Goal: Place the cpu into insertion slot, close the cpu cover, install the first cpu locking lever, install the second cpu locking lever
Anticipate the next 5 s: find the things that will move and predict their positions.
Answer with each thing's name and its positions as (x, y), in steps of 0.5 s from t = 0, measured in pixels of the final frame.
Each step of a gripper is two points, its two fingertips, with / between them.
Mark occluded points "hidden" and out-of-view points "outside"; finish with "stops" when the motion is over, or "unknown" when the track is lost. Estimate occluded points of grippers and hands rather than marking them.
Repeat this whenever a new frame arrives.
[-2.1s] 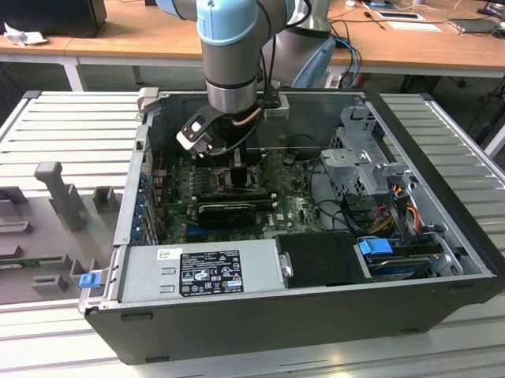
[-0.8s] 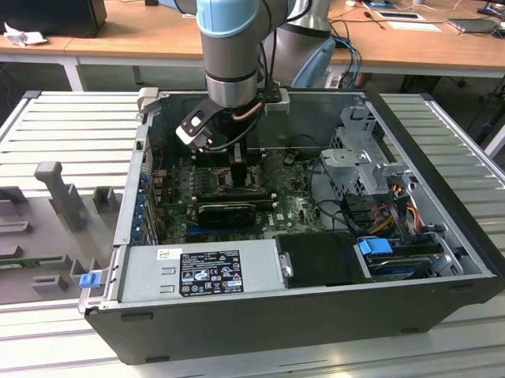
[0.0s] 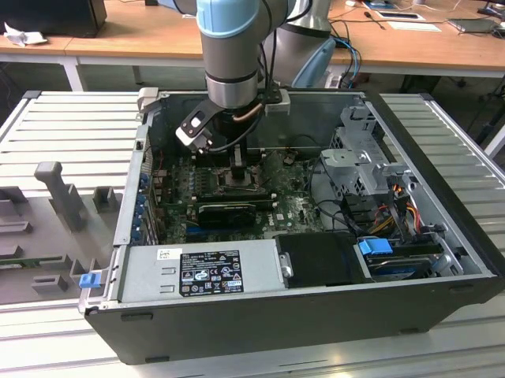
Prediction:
gripper: (239, 182)/(238, 175) (239, 179)/(239, 179) (239, 177)/(239, 177) (239, 176)/(239, 176) (239, 174)/(239, 174) (242, 174)/(242, 174) (242, 174)/(242, 173) (242, 169)/(242, 169) (245, 160)/(245, 160) (245, 156)/(245, 156) (248, 156)/(248, 156)

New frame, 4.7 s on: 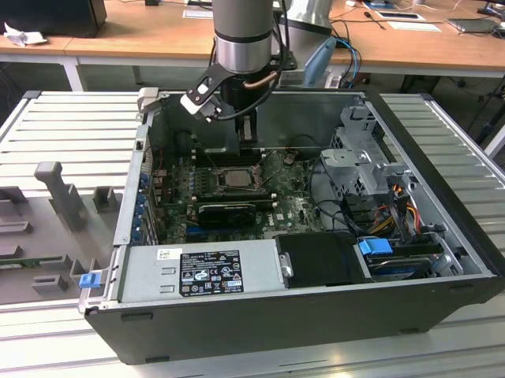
gripper: (246, 156)/(246, 156) (248, 155)/(248, 154) (250, 153)/(250, 152) (254, 152)/(254, 152) (257, 152)/(257, 152) (261, 152)/(261, 152) (266, 152)/(266, 152) (272, 152)/(272, 152) (273, 152)/(273, 152) stops

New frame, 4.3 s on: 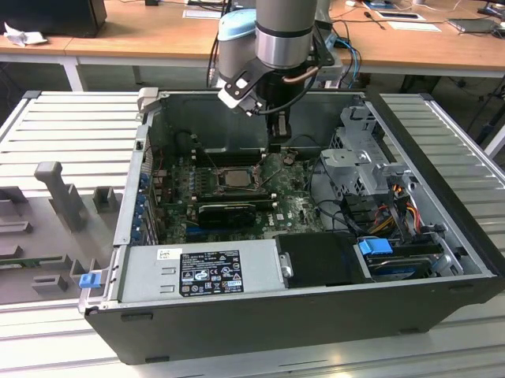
metal CPU socket cover: (270, 168) (270, 168) (270, 168) (270, 168) (269, 168) (268, 167) (266, 167) (264, 166) (263, 166) stops
gripper: (274, 152)/(274, 152) (275, 153)/(275, 152) (280, 154)/(280, 154) (289, 157)/(289, 156) (290, 161)/(290, 161) (286, 162)/(286, 162) (283, 162)/(283, 162) (281, 162)/(281, 162) (279, 162)/(279, 162) (277, 162)/(276, 162) (275, 162)/(275, 162)

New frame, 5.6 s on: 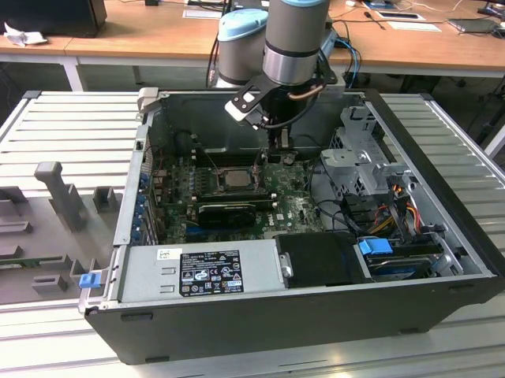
metal CPU socket cover: (259, 165) (254, 168) (249, 171) (244, 175) (239, 178) stops
gripper: (273, 163)/(273, 162) (270, 163)/(270, 162) (265, 163)/(265, 163) (259, 166)/(259, 165) (254, 168)/(254, 168) (247, 168)/(247, 168) (240, 168)/(240, 168) (235, 169)/(235, 168) stops

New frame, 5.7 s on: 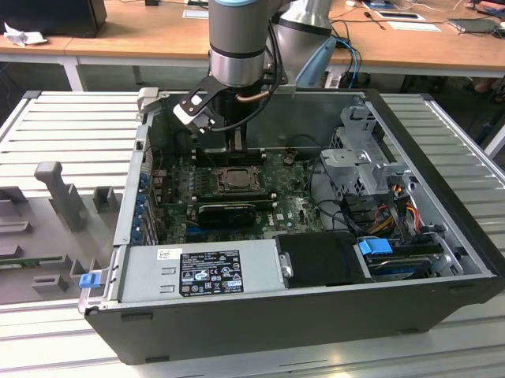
gripper: (234, 165)/(234, 165) (234, 162)/(234, 162) (234, 158)/(234, 158) (234, 150)/(234, 150) (234, 147)/(234, 147) (234, 147)/(234, 146) stops

